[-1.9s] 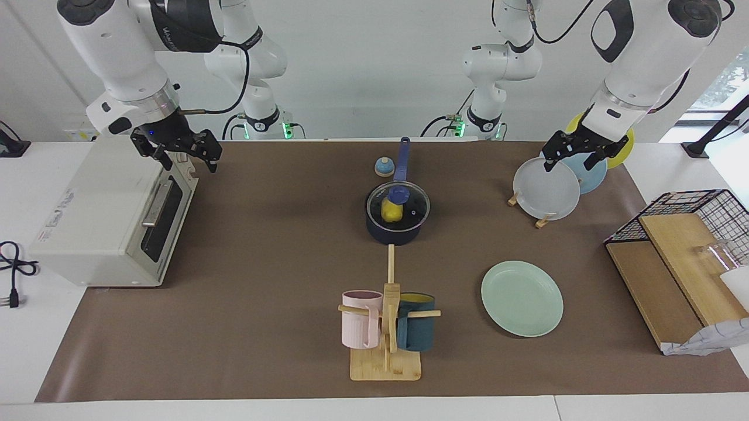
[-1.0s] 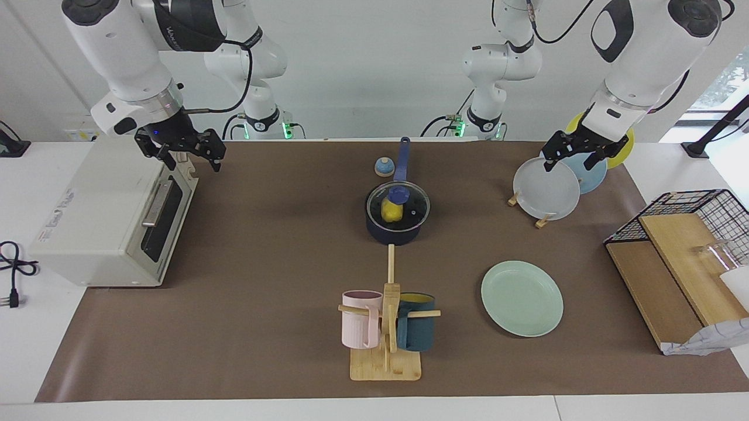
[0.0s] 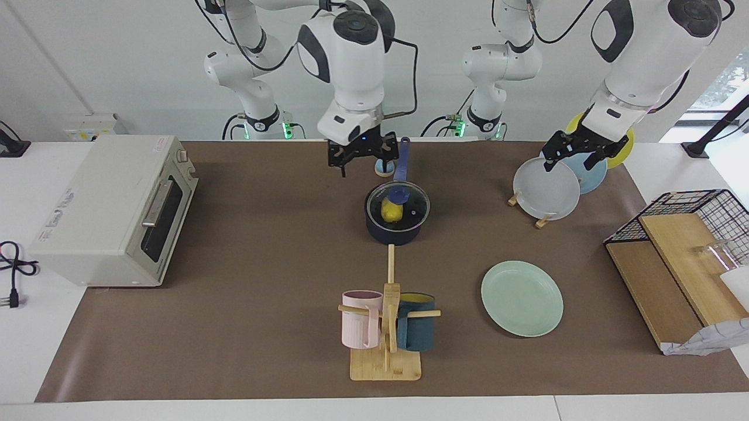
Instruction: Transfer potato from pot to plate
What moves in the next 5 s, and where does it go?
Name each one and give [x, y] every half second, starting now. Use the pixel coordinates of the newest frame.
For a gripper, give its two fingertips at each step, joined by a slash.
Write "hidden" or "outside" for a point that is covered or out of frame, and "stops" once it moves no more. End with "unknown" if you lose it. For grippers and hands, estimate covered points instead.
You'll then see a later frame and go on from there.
glass lid with blue knob: [398, 205] [398, 205] [398, 205] [398, 205] [397, 204] [394, 201] [337, 221] [269, 248] [250, 246] stops
robot's left gripper: [550, 168]/[587, 167] [550, 168]/[587, 167] [550, 168]/[587, 167] [550, 168]/[587, 167] [550, 168]/[587, 167] [550, 168]/[587, 167] [551, 169]/[588, 167] [544, 174]/[582, 172] [446, 170]/[482, 169] [385, 201]/[417, 201] [383, 212]/[414, 211]
robot's right gripper: [344, 175]/[381, 170] [386, 192]/[419, 186] [383, 201]/[414, 195] [383, 202]/[412, 196] [387, 202]/[408, 198] [385, 198]/[407, 194] [325, 214]/[349, 208] [248, 247]/[272, 239] [236, 243]/[259, 236] [232, 241]/[259, 233] [216, 226]/[252, 217]

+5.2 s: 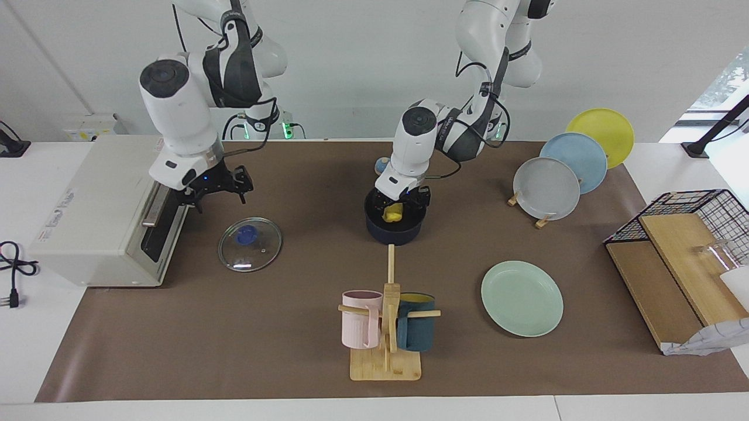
yellow potato: [392, 209] [393, 209] [396, 209] [398, 205] [399, 200] [447, 202] [501, 240] [527, 281] [526, 289] stops
robot's left gripper: [381, 216]/[411, 214] [380, 218]/[410, 216] [386, 218]/[404, 217] [385, 218]/[403, 217] [389, 208]/[407, 206] [446, 216]/[466, 212] [516, 255]/[537, 253] [522, 297]/[542, 295] [522, 301]/[543, 299] [519, 300]/[553, 299] [576, 233]/[613, 228]
robot's right gripper: [200, 205]/[240, 197] [180, 166]/[222, 161] [170, 169]/[212, 166] [171, 169]/[214, 166] [160, 168]/[203, 166] [162, 168]/[204, 165] [162, 168]/[204, 165] [167, 168]/[209, 165] stops

